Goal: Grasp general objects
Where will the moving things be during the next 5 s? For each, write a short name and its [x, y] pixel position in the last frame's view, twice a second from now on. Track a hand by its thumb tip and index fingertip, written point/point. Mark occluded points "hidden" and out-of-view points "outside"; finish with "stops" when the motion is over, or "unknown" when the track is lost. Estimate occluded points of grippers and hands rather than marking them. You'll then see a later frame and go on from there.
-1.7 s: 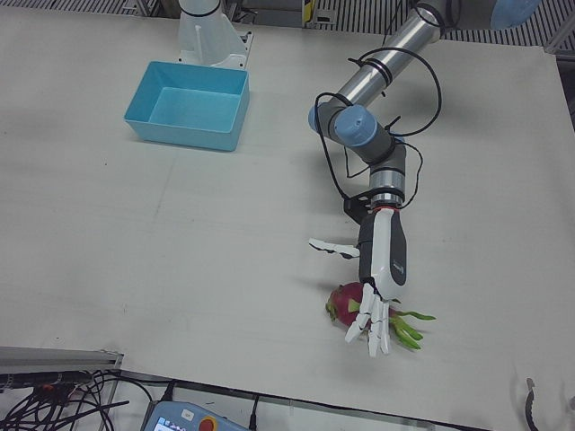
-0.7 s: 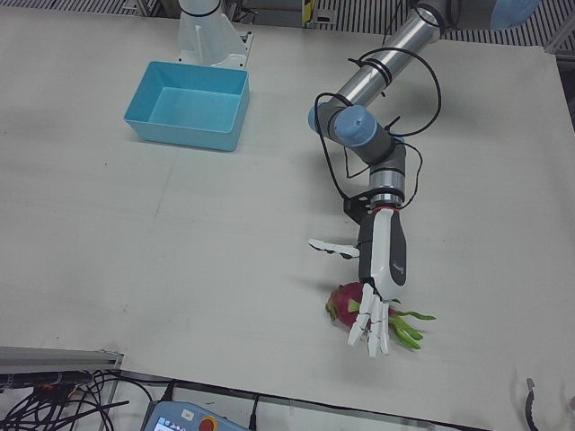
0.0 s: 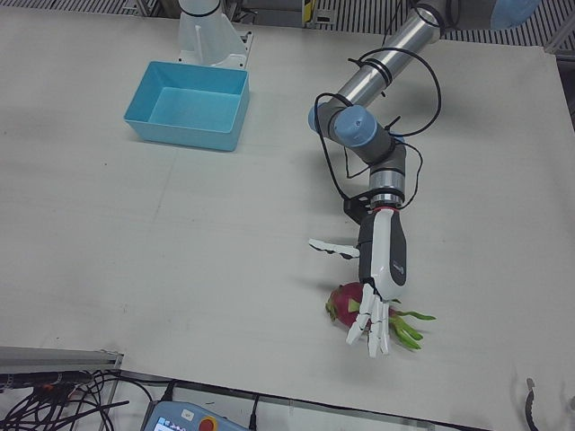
five-fingered robot hand: [310, 242]/[349, 342] [309, 242]/[348, 342] [307, 239]/[345, 340] [302, 232]/[334, 335] [308, 241]/[317, 344] [314, 250]/[301, 352] [328, 252]/[312, 341] [343, 251]/[335, 322] [342, 259]/[338, 331] [341, 268]/[340, 339] [343, 273]/[348, 346]

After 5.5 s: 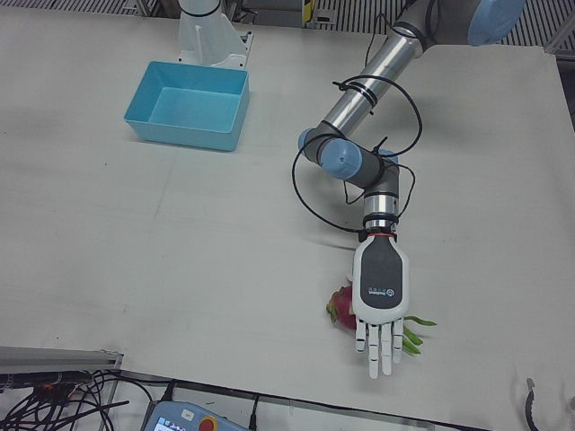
dragon fruit with green leaves: [370, 313] [372, 314] [372, 314] [368, 311] [363, 308] [335, 286] [274, 239] [212, 191] [197, 140] [196, 89] [195, 53]
five-fingered robot hand: [348, 277]/[360, 351] [350, 277]/[366, 346] [348, 277]/[369, 342] [337, 275]/[368, 338] [325, 273]/[366, 335] [300, 247]/[335, 312] [254, 188]/[265, 263] [209, 129]/[194, 215] [209, 86]/[175, 158] [222, 47]/[171, 98] [230, 21]/[169, 58]

